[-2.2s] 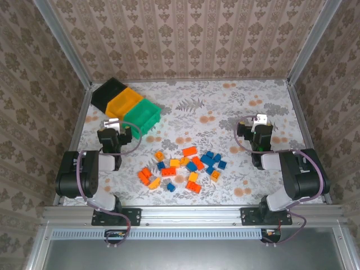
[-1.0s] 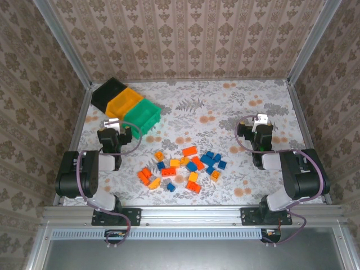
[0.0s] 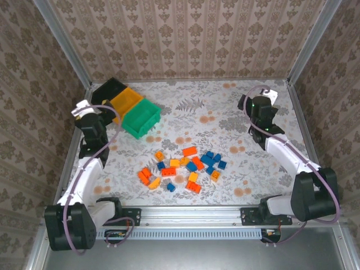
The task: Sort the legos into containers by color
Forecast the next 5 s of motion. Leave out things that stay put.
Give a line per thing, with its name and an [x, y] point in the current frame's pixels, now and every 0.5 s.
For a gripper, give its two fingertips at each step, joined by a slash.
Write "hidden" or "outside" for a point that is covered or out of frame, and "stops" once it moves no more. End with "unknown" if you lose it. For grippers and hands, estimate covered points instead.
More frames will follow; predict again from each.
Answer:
joined black, yellow and green bins: [125, 106] [125, 106] [125, 106] [126, 106] [142, 112] [166, 118] [171, 119] [173, 119] [179, 123] [185, 124] [185, 124]
robot's left gripper: [84, 113]/[103, 103] [94, 98]/[113, 90] [122, 104]/[139, 106] [125, 106]/[139, 108] [146, 110]/[155, 110] [181, 112]/[189, 110] [168, 97]/[183, 93] [151, 111]/[170, 109] [141, 118]/[161, 116] [140, 122]/[159, 119] [139, 123]/[158, 121]
robot's right gripper: [247, 98]/[267, 106] [231, 111]/[247, 119] [228, 114]/[244, 121] [229, 114]/[246, 121] [230, 113]/[247, 120] [207, 116]/[220, 123] [203, 121]/[212, 124] [206, 121]/[208, 122] [215, 118]/[217, 119] [220, 119]/[222, 119] [214, 115]/[226, 117]

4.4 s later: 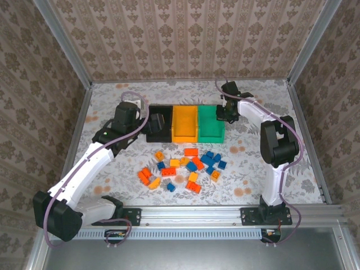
orange stepped brick: [193, 187] [193, 187] [193, 187] [193, 187] [193, 187] [193, 187] hidden [210, 124] [209, 123] hidden hidden
robot's left gripper: [140, 121]/[159, 119] [139, 123]/[158, 120] [132, 123]/[151, 120] [125, 129]/[145, 126] [122, 131]/[142, 127] [122, 132]/[142, 127] [124, 132]/[144, 127] [130, 137]/[149, 131] [140, 141]/[159, 138] [151, 151]/[168, 154] [155, 154]/[164, 155]
robot's right gripper: [220, 118]/[221, 119] [215, 117]/[225, 118] [190, 135]/[203, 133] [178, 172]/[190, 164] [188, 190]/[200, 179] [191, 191]/[198, 184] [195, 164]/[200, 160] [209, 115]/[215, 115] [203, 114]/[216, 115] [204, 124]/[218, 125] [205, 122]/[219, 123]

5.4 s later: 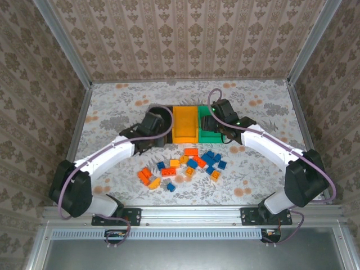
small blue brick: [222, 165] [222, 165] [222, 165] [222, 165] hidden hidden hidden [183, 129] stops
robot's left gripper: [154, 138]/[162, 139] [153, 117]/[161, 117] [153, 116]/[170, 116] [157, 123]/[177, 124] [154, 129]/[174, 130] [150, 132]/[171, 132] [142, 138]/[162, 138] [136, 146]/[156, 144] [134, 156]/[154, 152] [137, 176]/[150, 172] [138, 186]/[151, 182]
robot's right gripper: [205, 122]/[219, 122] [208, 126]/[222, 127] [210, 137]/[224, 137] [219, 159]/[233, 160] [222, 164]/[234, 164] [226, 165]/[232, 165] [194, 129]/[200, 128] [179, 123]/[188, 122] [181, 124]/[194, 122] [189, 130]/[201, 129] [190, 129]/[203, 129]

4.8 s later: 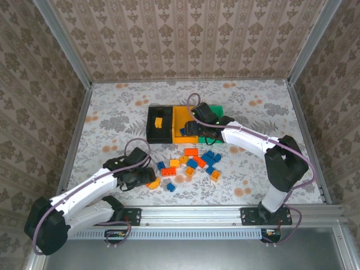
long orange brick: [145, 180] [145, 182] [144, 179] [183, 132] [210, 109] [213, 124] [208, 133] stops
robot's left gripper: [137, 182]/[151, 178] [140, 185]/[148, 183] [142, 179]/[146, 179] [179, 130]/[184, 130] [209, 109]/[213, 110] [211, 108]/[222, 111] [187, 112]/[206, 117] [161, 140]/[180, 143] [156, 142]/[176, 144] [152, 141]/[172, 142] [137, 148]/[157, 147]
robot's right gripper: [189, 128]/[202, 128] [192, 128]/[205, 127] [193, 127]/[206, 127] [215, 131]/[227, 133] [230, 135]/[244, 138] [232, 135]/[245, 139] [215, 152]/[229, 152] [208, 174]/[222, 172] [210, 176]/[221, 174] [211, 169]/[219, 167] [177, 128]/[184, 126]

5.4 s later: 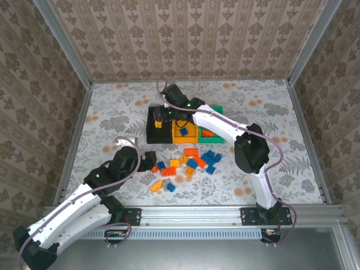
yellow curved brick: [156, 186] [156, 186] [156, 186] [156, 187] hidden hidden hidden [168, 125] stops
small blue brick: [171, 187] [171, 187] [171, 187] [176, 184] [179, 182] stops
robot's left gripper: [131, 155]/[151, 153] [132, 157]/[152, 156] [148, 171]/[165, 175] [152, 183]/[164, 188] [157, 182]/[161, 183] [153, 128]/[157, 128] [162, 119]/[165, 119] [160, 118]/[174, 118] [160, 128]/[181, 131] [148, 141]/[168, 142] [144, 144]/[164, 144]
robot's right gripper: [157, 115]/[165, 114] [152, 114]/[166, 112] [175, 129]/[189, 127] [185, 130]/[199, 128] [189, 127]/[203, 127] [196, 129]/[210, 129] [199, 131]/[213, 131] [199, 140]/[213, 139] [205, 151]/[218, 150] [206, 151]/[215, 149] [210, 151]/[214, 151]

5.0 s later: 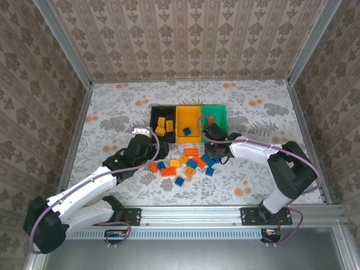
robot's left gripper: [144, 144]/[164, 144] [143, 146]/[162, 146] [141, 153]/[161, 153] [144, 157]/[164, 158] [145, 155]/[164, 157] [144, 157]/[163, 158] [143, 158]/[162, 159] [143, 158]/[162, 159] [143, 158]/[162, 160] [145, 157]/[164, 159] [162, 160]/[178, 167]
robot's right gripper: [210, 151]/[214, 151] [209, 138]/[213, 138] [183, 121]/[187, 120] [180, 121]/[192, 119] [207, 148]/[221, 147] [214, 154]/[226, 155] [218, 158]/[226, 158] [205, 137]/[211, 137] [184, 124]/[190, 123] [180, 123]/[193, 121] [195, 132]/[208, 131]

